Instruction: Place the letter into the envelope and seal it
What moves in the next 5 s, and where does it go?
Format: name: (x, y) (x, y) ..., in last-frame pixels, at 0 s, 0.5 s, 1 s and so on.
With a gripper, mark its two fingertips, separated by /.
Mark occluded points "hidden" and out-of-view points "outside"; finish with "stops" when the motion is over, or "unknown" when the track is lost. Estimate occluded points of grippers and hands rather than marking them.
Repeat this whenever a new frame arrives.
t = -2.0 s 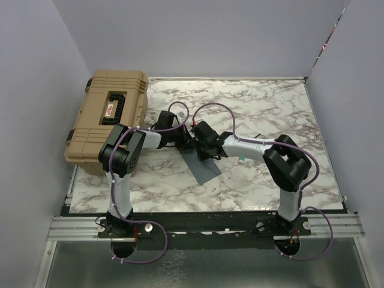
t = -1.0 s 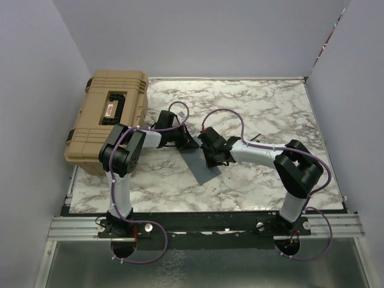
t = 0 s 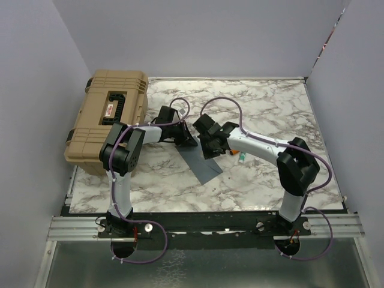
robot's left gripper: (197, 143)/(197, 143) (195, 140)/(195, 140) (195, 140)/(195, 140) (195, 140)/(195, 140) (195, 140)/(195, 140) (195, 140)/(195, 140) (198, 135)/(198, 135) (198, 140)/(198, 140) (198, 140)/(198, 140) (198, 140)/(198, 140) (196, 136)/(198, 135)
robot's right gripper: (206, 158)/(208, 157) (197, 153)/(197, 153) (197, 155)/(197, 155) (198, 158)/(198, 158) (203, 160)/(203, 160) (208, 157)/(209, 157) (200, 147)/(202, 147) (201, 152)/(203, 150) (205, 161)/(209, 159) (216, 167)/(217, 166) (222, 160)/(227, 159)

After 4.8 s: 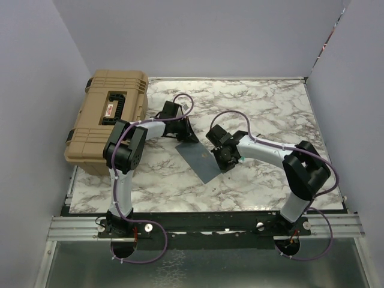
green and white glue stick: (242, 157) (242, 157) (242, 157) (242, 157) hidden (226, 115) (220, 119) (218, 118) (219, 112) stops
robot's left gripper: (198, 140)/(198, 140) (192, 120)/(201, 117) (171, 112)/(189, 108) (150, 109)/(170, 104) (169, 106)/(187, 103) (207, 97)/(219, 100) (216, 105)/(222, 109) (221, 111)/(222, 112) (222, 100)/(223, 100) stops
robot's right gripper: (223, 171)/(224, 171) (234, 149)/(244, 152) (239, 157)/(246, 160) (241, 158)/(246, 159) (242, 158)/(243, 158) (224, 116)/(225, 116) (218, 117)/(218, 116) (214, 119)/(215, 118) (215, 119)/(218, 116) (216, 121)/(215, 119) (214, 119)/(213, 118)

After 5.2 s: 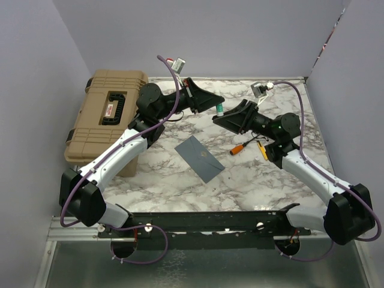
green and white glue stick: (220, 109) (220, 109) (216, 103) (214, 98) (217, 98) (220, 105) (221, 102) (218, 101) (215, 107) (215, 100) (209, 90)
robot's left gripper: (223, 97)/(223, 97) (223, 98)/(223, 98) (219, 93)/(219, 93) (202, 86)/(203, 85) (212, 83)/(213, 82) (223, 95)/(224, 95) (226, 93)/(226, 93) (218, 89)/(219, 88) (215, 102)/(216, 101) (212, 99)/(219, 92) (217, 97)/(219, 95)
robot's right gripper: (215, 119)/(213, 117) (215, 116)/(214, 114) (212, 109)/(213, 108) (204, 97)/(206, 95) (209, 101)/(226, 94) (222, 106)/(225, 108) (220, 111)/(219, 110) (218, 101)/(218, 101) (217, 111)/(218, 111) (216, 104)/(217, 104) (212, 103)/(213, 103)

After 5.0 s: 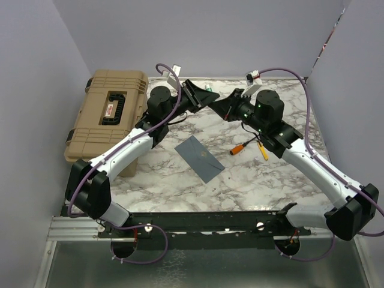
green and white glue stick: (209, 90) (206, 94) (203, 105) (205, 112) (206, 112) (206, 113) (207, 113) (208, 114) stops
small white glue cap: (257, 161) (257, 161) (257, 161) (257, 161) (257, 161) (257, 161) hidden hidden (221, 111) (218, 108) (215, 111)
robot's left gripper: (217, 97)/(219, 95) (212, 100)/(214, 100) (207, 108)/(208, 110) (209, 116)/(210, 118) (210, 116)/(211, 118) (211, 117)/(212, 118) (211, 117)/(212, 118) (213, 117)/(214, 119) stops
robot's right gripper: (212, 103)/(213, 103) (204, 110)/(213, 108) (227, 117)/(241, 117) (247, 141)/(260, 146) (253, 154)/(263, 157) (254, 158)/(260, 160) (253, 153)/(256, 154) (228, 118)/(230, 119) (224, 110)/(224, 111) (221, 108)/(221, 108) (218, 110)/(218, 111)

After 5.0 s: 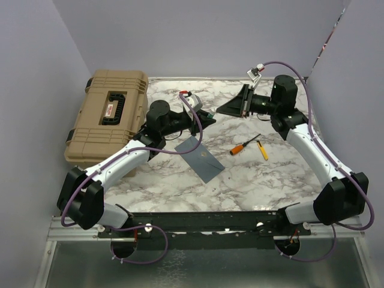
green and white glue stick: (210, 115) (212, 115) (213, 118) (215, 119) (214, 123) (211, 129) (209, 132) (209, 134) (209, 136) (209, 139) hidden
robot's left gripper: (215, 117)/(216, 119) (216, 117)/(217, 119) (217, 121)/(218, 123) (218, 122)/(218, 124) (216, 129)/(217, 131) (212, 134)/(212, 136) (210, 135)/(210, 138) (210, 136)/(210, 138) (211, 139)/(211, 141) (210, 142)/(210, 144) (219, 128)/(219, 131)
robot's right gripper: (218, 110)/(218, 111) (218, 109)/(219, 110) (219, 113)/(220, 113) (220, 113)/(221, 114) (219, 119)/(220, 119) (215, 128)/(216, 128) (213, 132)/(215, 132) (212, 132)/(214, 133) (212, 136)/(214, 137) (210, 138)/(211, 139) (213, 123)/(221, 128)

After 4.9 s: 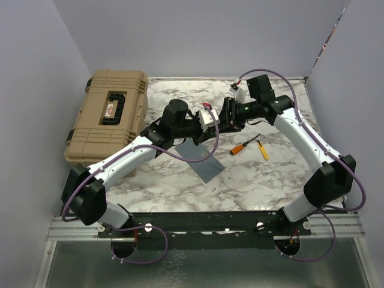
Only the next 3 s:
green and white glue stick: hidden (215, 124) hidden hidden (227, 154) stops
small white glue cap: hidden (217, 120) hidden hidden (227, 148) stops
robot's left gripper: (217, 132)/(217, 135) (218, 129)/(220, 131) (229, 155)/(231, 155) (222, 155)/(230, 154) (202, 126)/(223, 126) (134, 112)/(159, 108) (102, 119)/(128, 114)
robot's right gripper: (211, 128)/(217, 131) (231, 113)/(244, 119) (246, 138)/(260, 146) (249, 141)/(263, 150) (256, 136)/(272, 146) (277, 125)/(297, 138) (281, 127)/(302, 140)

